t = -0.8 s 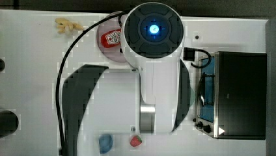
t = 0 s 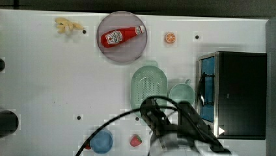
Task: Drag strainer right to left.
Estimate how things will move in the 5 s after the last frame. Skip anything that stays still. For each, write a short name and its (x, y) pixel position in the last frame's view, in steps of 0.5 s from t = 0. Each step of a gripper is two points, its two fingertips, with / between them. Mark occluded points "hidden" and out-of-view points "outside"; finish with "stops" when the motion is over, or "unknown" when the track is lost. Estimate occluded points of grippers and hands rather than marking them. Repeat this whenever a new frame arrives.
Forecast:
green oval strainer: (149, 93) (149, 93) (149, 93) (149, 93) (147, 93) (138, 93) (124, 93) (115, 92) (106, 92) (94, 91) (79, 92)
gripper: (172, 131)/(152, 104) (153, 113)/(142, 94) (144, 105)/(140, 87) (141, 102)/(138, 84) (133, 106)/(132, 88) (126, 104)/(125, 86) (114, 106)/(113, 89) (100, 103)/(99, 85) (90, 101)/(90, 84) (82, 98)/(83, 81) (65, 100)/(65, 82)

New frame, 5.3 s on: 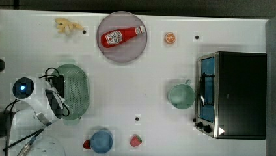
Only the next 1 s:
green oval strainer: (71, 92) (62, 92) (62, 92)
gripper: (59, 103)/(59, 86) (53, 103)/(53, 85) (66, 108)/(66, 91)

